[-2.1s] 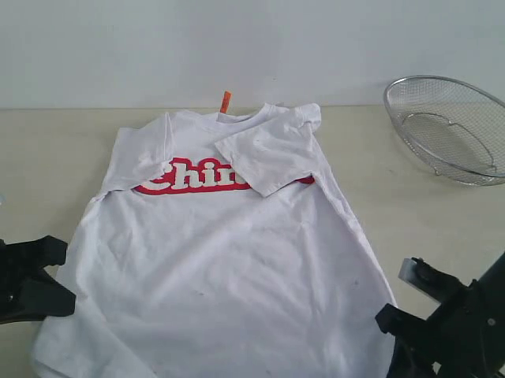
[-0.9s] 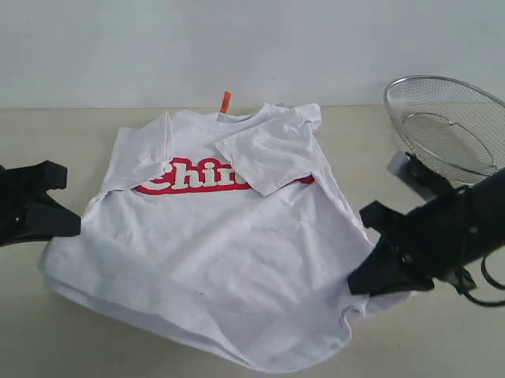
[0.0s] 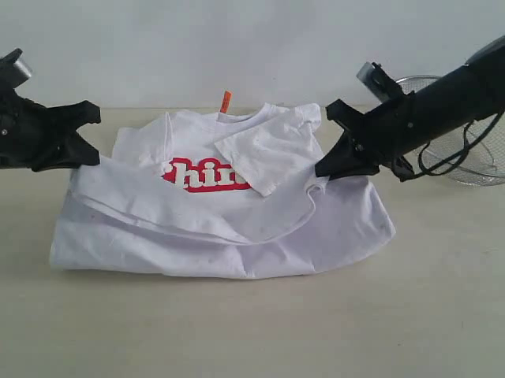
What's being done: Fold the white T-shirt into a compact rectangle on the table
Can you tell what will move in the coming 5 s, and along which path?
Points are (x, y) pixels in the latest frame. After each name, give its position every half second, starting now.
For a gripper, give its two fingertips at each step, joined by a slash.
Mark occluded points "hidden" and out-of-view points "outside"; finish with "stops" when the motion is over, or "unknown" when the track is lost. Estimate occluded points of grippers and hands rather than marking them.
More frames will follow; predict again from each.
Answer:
white T-shirt: (220, 200) (218, 187) (218, 179) (218, 179) (219, 180) (217, 180) (214, 181) (214, 181) (214, 181) (214, 178) (216, 175)
robot's left gripper: (93, 160)/(96, 159) (103, 125)/(106, 124) (109, 118)/(111, 117) (98, 128)/(101, 127) (100, 143)/(102, 142) (83, 121)/(85, 119) (82, 120)/(85, 119) (133, 134)/(136, 133) (172, 177)/(174, 176) (174, 186)/(177, 185) (174, 186)/(177, 186)
robot's right gripper: (317, 174)/(317, 174) (303, 138)/(303, 139) (295, 116)/(295, 116) (295, 121)/(296, 121) (293, 114)/(309, 129) (301, 79)/(326, 97) (283, 113)/(284, 114) (279, 180)/(279, 180) (246, 196)/(246, 196) (242, 167)/(243, 167) (244, 67)/(244, 67)

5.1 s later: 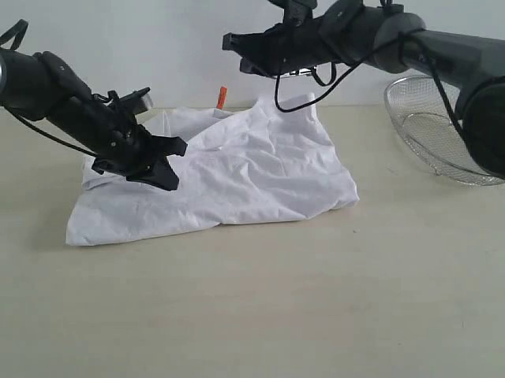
white T-shirt: (216, 175) (216, 175) (215, 174) (215, 174) (211, 173) (209, 172) (210, 172) (208, 174) (201, 182) (194, 193) (198, 195)
robot's left gripper: (174, 186)/(177, 186) (165, 170)/(167, 169) (147, 84)/(150, 84) (150, 159)/(152, 159) (133, 173)/(135, 174) (103, 83)/(106, 84) (153, 158)/(156, 159) (149, 217)/(152, 217) (137, 233)/(140, 234) (142, 232)/(145, 233) (142, 209)/(145, 209)
robot's right gripper: (240, 67)/(241, 67) (236, 116)/(237, 116) (236, 122)/(236, 122) (241, 141)/(241, 141) (241, 144)/(241, 144) (241, 148)/(241, 148) (272, 169)/(272, 169) (313, 202)/(313, 202) (323, 189)/(324, 189) (319, 197)/(319, 197) (324, 214)/(325, 214)

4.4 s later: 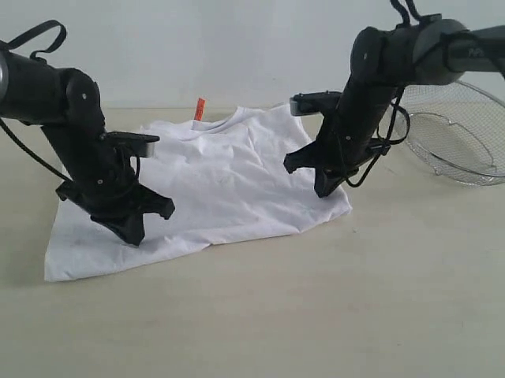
white T-shirt: (193, 192) (197, 194) (200, 197) (203, 200) stops
robot's left gripper: (136, 240)/(139, 241) (143, 209)/(147, 209) (134, 198)/(137, 198) (118, 183)/(122, 184) (108, 183)/(112, 183) (110, 165)/(114, 165) (113, 153)/(117, 153) (117, 133)/(120, 134) stops
robot's right gripper: (318, 194)/(319, 194) (323, 212)/(323, 212) (340, 232)/(340, 232) (359, 258)/(360, 257) (366, 214)/(366, 214) (353, 200)/(353, 200) (351, 193)/(352, 193) (349, 180)/(349, 180) stops

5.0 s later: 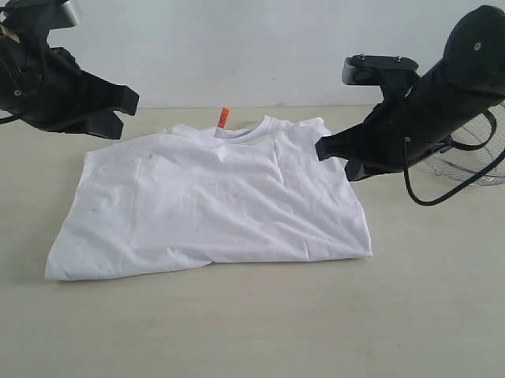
white T-shirt: (207, 201) (207, 201) (207, 201) (207, 201) (207, 201) (207, 201) (200, 201) (187, 200) (158, 206) (132, 216) (119, 225)
robot's left gripper: (117, 133)/(120, 134) (117, 132)/(120, 132) (117, 132)/(120, 132) (122, 110)/(125, 109) (124, 109)/(128, 109) (136, 144)/(140, 143) (146, 176)/(149, 176) (145, 166)/(148, 166) (65, 102)/(69, 102) (62, 113)/(66, 114) (52, 100)/(56, 100)
robot's right gripper: (348, 177)/(349, 177) (347, 167)/(347, 167) (347, 166)/(347, 166) (346, 174)/(352, 174) (337, 210)/(371, 220) (330, 229)/(362, 239) (329, 234)/(330, 234) (301, 191)/(301, 191) (172, 184)/(173, 184) (88, 207)/(88, 207) (51, 194)/(51, 194)

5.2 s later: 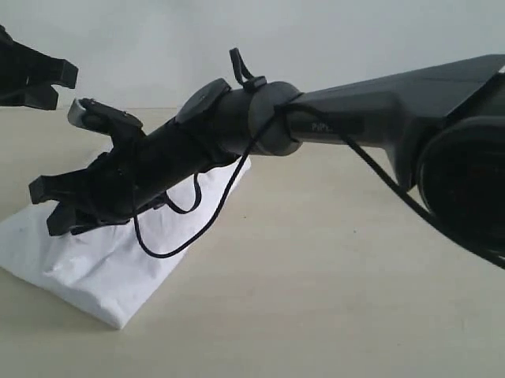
white T-shirt: (116, 228) (116, 225) (116, 224) (116, 224) (115, 224) (169, 228) (222, 232) (259, 229) (266, 229) stops
robot's left gripper: (51, 103)/(55, 103) (45, 103)/(49, 104) (32, 131)/(35, 132) (32, 158)/(35, 159) (33, 158)/(37, 160) (30, 140)/(34, 141) (50, 134)/(53, 134) (86, 133)/(90, 133) (98, 127)/(102, 127) (106, 137)/(109, 137) (109, 144)/(112, 144)
robot's right gripper: (45, 228)/(64, 228) (37, 198)/(88, 204) (140, 200)/(183, 213) (164, 219)/(202, 236) (143, 231)/(178, 254) (184, 243)/(187, 244) (282, 232)/(285, 233) (329, 223)/(332, 223) (332, 207)/(363, 212) (271, 174)/(304, 174) (257, 195)/(289, 194)

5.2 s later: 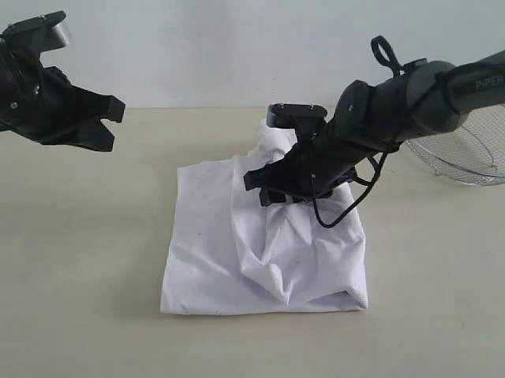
white T-shirt: (266, 230) (265, 230) (264, 230) (251, 239) (247, 242) (247, 242) (247, 242) (247, 242) (241, 244) (232, 248) (223, 251)
robot's left gripper: (109, 145)/(112, 145) (109, 145)/(112, 145) (109, 145)/(112, 145) (109, 145)/(112, 145) (114, 153)/(117, 153) (148, 205)/(151, 204) (150, 230)/(153, 229) (152, 234)/(155, 234) (158, 240)/(160, 240) stops
robot's right gripper: (260, 202)/(291, 200) (271, 208)/(284, 207) (273, 191)/(274, 191) (232, 204)/(233, 204) (194, 217)/(233, 210) (208, 231)/(236, 223) (211, 235)/(238, 225) (225, 230)/(226, 230) (219, 230)/(220, 230) (196, 226)/(197, 226) (176, 228)/(177, 228)

